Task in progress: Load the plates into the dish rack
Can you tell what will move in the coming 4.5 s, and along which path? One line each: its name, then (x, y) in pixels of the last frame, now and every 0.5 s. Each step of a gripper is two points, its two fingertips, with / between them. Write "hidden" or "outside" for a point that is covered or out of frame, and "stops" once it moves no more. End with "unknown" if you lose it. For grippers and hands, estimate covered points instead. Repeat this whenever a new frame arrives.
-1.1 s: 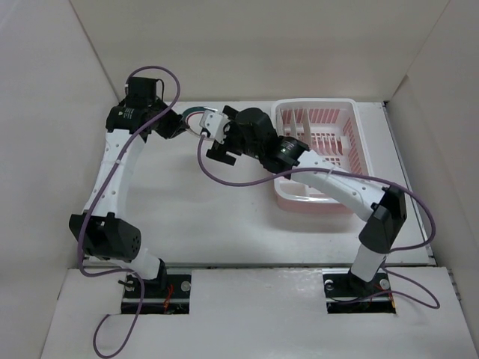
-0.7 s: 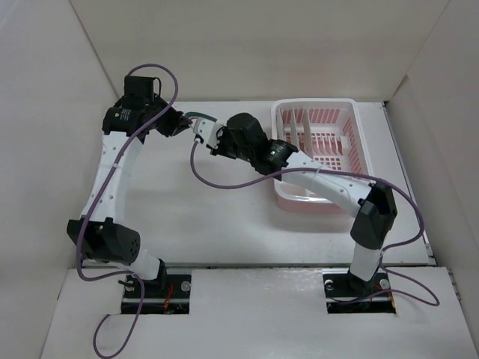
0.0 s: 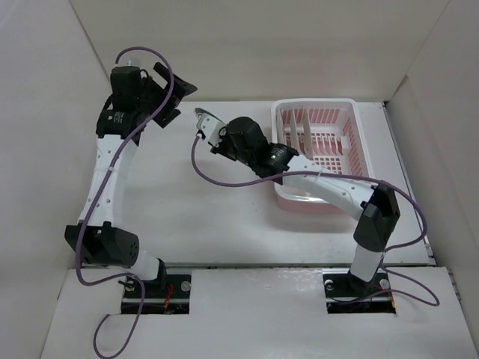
white plate with green rim: (211, 124) (314, 76) (336, 103) (327, 124) (323, 131) stops
robot's left gripper: (179, 110)/(194, 87) (166, 144)/(184, 124) (168, 149)/(187, 131) (168, 149)/(188, 132) (168, 149)/(188, 133) (168, 149)/(188, 133) (168, 149)/(188, 133) (165, 141)/(186, 125) (140, 127)/(163, 107) (143, 156)/(166, 135)
robot's right gripper: (222, 139)/(223, 137) (327, 84)/(328, 84) (331, 113)/(332, 113) (327, 122)/(328, 122) (324, 130)/(325, 130) (321, 133)/(326, 133) (317, 127)/(335, 127) (331, 96)/(358, 98) (368, 116)/(403, 118) (393, 163)/(429, 167)

